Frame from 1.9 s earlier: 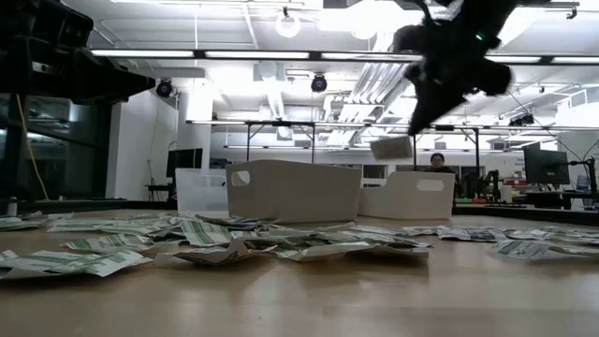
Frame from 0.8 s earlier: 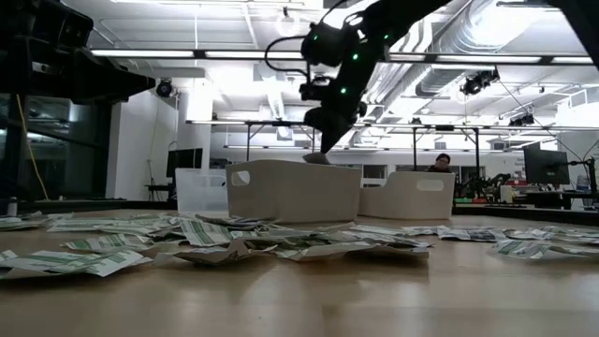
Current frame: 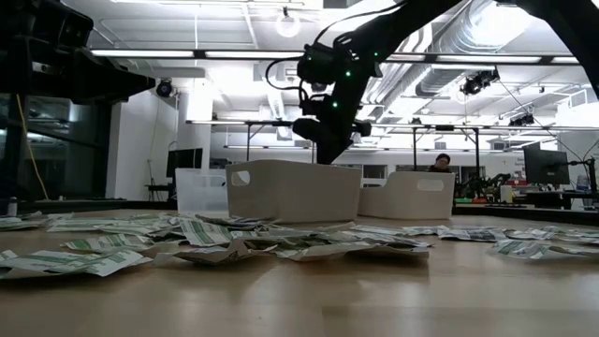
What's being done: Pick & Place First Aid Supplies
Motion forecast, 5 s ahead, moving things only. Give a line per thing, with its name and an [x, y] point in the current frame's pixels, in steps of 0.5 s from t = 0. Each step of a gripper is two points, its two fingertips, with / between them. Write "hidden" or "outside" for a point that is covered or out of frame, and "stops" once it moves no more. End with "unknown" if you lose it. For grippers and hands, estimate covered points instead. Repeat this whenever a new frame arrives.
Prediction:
blue-printed bandage packet: [470, 234] [470, 234] [470, 234] [470, 234] [470, 234] [470, 234] [470, 234] [472, 234] [468, 233] [477, 233] [485, 235]
robot's right gripper: [320, 167]/[324, 166] [344, 150]/[353, 149] [411, 156]/[413, 161] [437, 189]/[427, 193] [438, 215]/[427, 216] [448, 230]/[437, 230] [447, 235]/[437, 234] [445, 235]/[433, 233] [438, 234]/[425, 230] [435, 234]/[434, 234] [427, 206]/[427, 206]

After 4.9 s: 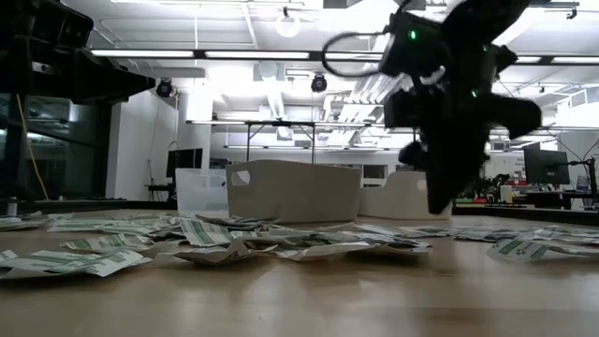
white bandage packet: [424, 231] [424, 231] [422, 224] [418, 207] [414, 190] [396, 170] [356, 146] hidden hidden hidden hidden
green-printed bandage packet: [384, 230] [384, 230] [387, 231] [396, 232] [404, 233] [409, 233] stops
robot's right gripper: [431, 214]/[431, 214] [421, 201]/[417, 201] [428, 231]/[409, 226] [426, 245]/[422, 244] [427, 224]/[427, 224] [388, 158]/[388, 158] [344, 123]/[344, 123] [325, 145]/[325, 145] [329, 165]/[329, 165] [333, 171]/[337, 173] [330, 162]/[339, 166]

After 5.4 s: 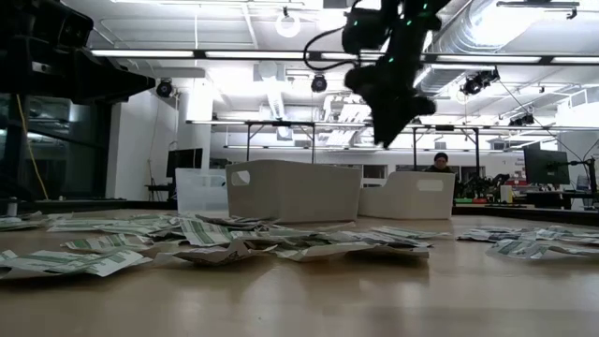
white bandage packet: [492, 230] [492, 230] [492, 230] [492, 230] [492, 231] [488, 229] [472, 209] [449, 178] [389, 167] [328, 156] hidden
robot's right gripper: [376, 146]/[384, 148] [447, 169]/[451, 168] [492, 220]/[494, 219] [484, 225]/[485, 222] [483, 235]/[484, 233] [476, 239]/[477, 236] [469, 228]/[470, 228] [436, 173]/[436, 173] [367, 127]/[367, 127] [311, 140]/[312, 140] [312, 172]/[313, 172]

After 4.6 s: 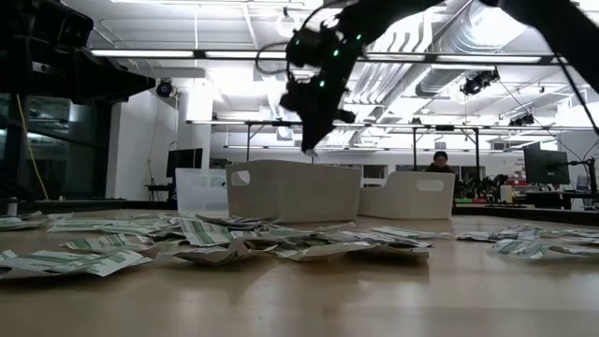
robot's right gripper: [305, 151]/[305, 151] [320, 176]/[320, 176] [325, 178]/[329, 178] [322, 159]/[330, 161] [347, 121]/[348, 125] [375, 88]/[367, 98] [438, 141]/[419, 146] [446, 197]/[426, 193] [445, 230]/[425, 224] [455, 258]/[435, 251] [448, 256]/[446, 256]

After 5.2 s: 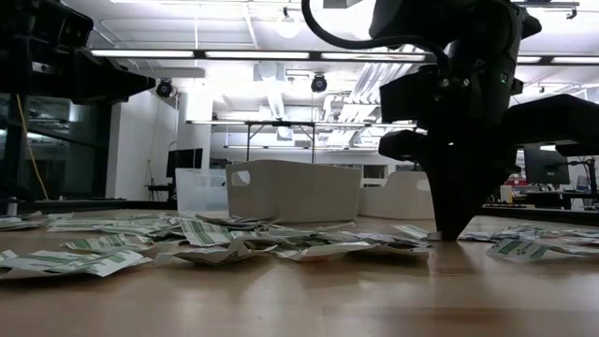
green-printed bandage packet: [420, 233] [397, 180] [360, 147] [326, 143] [310, 154] hidden hidden hidden hidden hidden hidden
robot's right gripper: [442, 241]/[442, 241] [411, 164]/[411, 164] [374, 136]/[374, 136] [322, 120]/[322, 120] [302, 157]/[302, 157] [300, 167]/[303, 168] [296, 159]/[311, 164] [374, 157]/[389, 163] [467, 188]/[485, 194] [513, 217]/[530, 220] [516, 234]/[534, 239]

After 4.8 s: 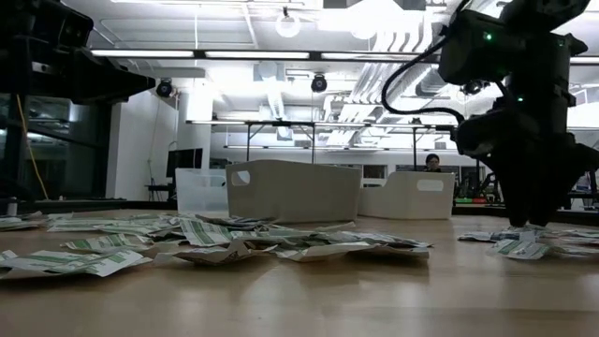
white bandage packet: [524, 232] [524, 234] [525, 233] [508, 223] [436, 164] [357, 137] [303, 151] hidden hidden hidden hidden
blue-printed bandage packet: [488, 236] [488, 236] [484, 235] [475, 235] [443, 234] stops
robot's right gripper: [516, 228]/[534, 231] [521, 237]/[533, 240] [532, 240]/[535, 240] [513, 217]/[513, 217] [443, 158]/[443, 158] [364, 132]/[364, 132] [312, 145]/[312, 145] [303, 169]/[303, 169] [302, 171]/[303, 172] [310, 161]/[320, 164] [379, 138]/[385, 142]

